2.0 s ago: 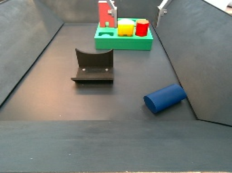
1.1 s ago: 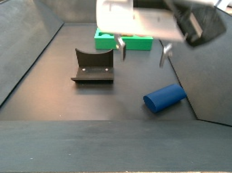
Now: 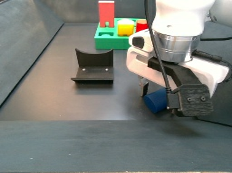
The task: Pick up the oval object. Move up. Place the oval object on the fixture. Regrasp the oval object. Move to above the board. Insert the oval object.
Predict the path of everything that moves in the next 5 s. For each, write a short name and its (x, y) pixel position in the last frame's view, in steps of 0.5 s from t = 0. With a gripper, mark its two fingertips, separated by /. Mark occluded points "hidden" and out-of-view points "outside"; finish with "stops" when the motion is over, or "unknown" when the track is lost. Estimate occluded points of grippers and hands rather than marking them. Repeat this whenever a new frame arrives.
blue oval peg: (165, 98) (163, 96) (161, 95) (159, 94) (161, 82) (164, 68) (171, 49) (161, 33) (147, 17) (133, 9) (119, 10)
gripper: (145, 95)/(172, 110) (152, 99)/(164, 105) (152, 96)/(163, 102) (150, 96)/(162, 102) (151, 85)/(164, 92) (153, 72)/(167, 78) (158, 54)/(174, 60) (159, 36)/(176, 41) (138, 21)/(153, 23) (123, 16)/(138, 17) (110, 17)/(125, 17)

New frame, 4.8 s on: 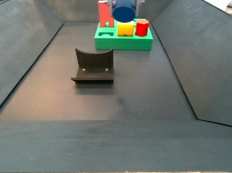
blue oval peg: (124, 7) (111, 14) (100, 16) (93, 25) (94, 44) (95, 60) stops
gripper: (116, 15)/(130, 15) (104, 22)/(118, 22) (92, 22)/(107, 22) (87, 31)/(101, 31) (89, 52)/(101, 52) (88, 68)/(99, 68) (80, 68)/(106, 68) (77, 54)/(105, 53) (74, 36)/(104, 36) (75, 6)/(106, 5) (76, 6)/(106, 4)

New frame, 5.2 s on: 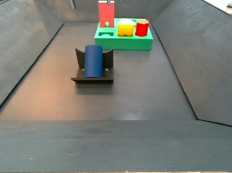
blue oval peg: (94, 61) (94, 61) (94, 61) (94, 61) (94, 61) (94, 61) (94, 61) (94, 61) (95, 61) (91, 48) (86, 30)
gripper: (76, 7)/(106, 4) (76, 8)/(107, 5) (76, 6)/(108, 5) (76, 5)/(108, 3) (76, 7)/(109, 5) (81, 33)/(110, 30) (83, 51)/(110, 48) (82, 59)/(108, 57) (90, 58)/(101, 57) (85, 48)/(98, 46) (79, 29)/(95, 27)

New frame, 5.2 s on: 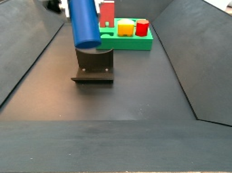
blue oval peg: (84, 21) (79, 0) hidden hidden hidden hidden hidden (124, 1) (123, 6) (123, 10) (125, 14)
gripper: (77, 18)/(94, 16) outside outside outside outside outside outside outside (119, 0)/(127, 0) (119, 6)/(127, 7) (120, 12)/(128, 12)

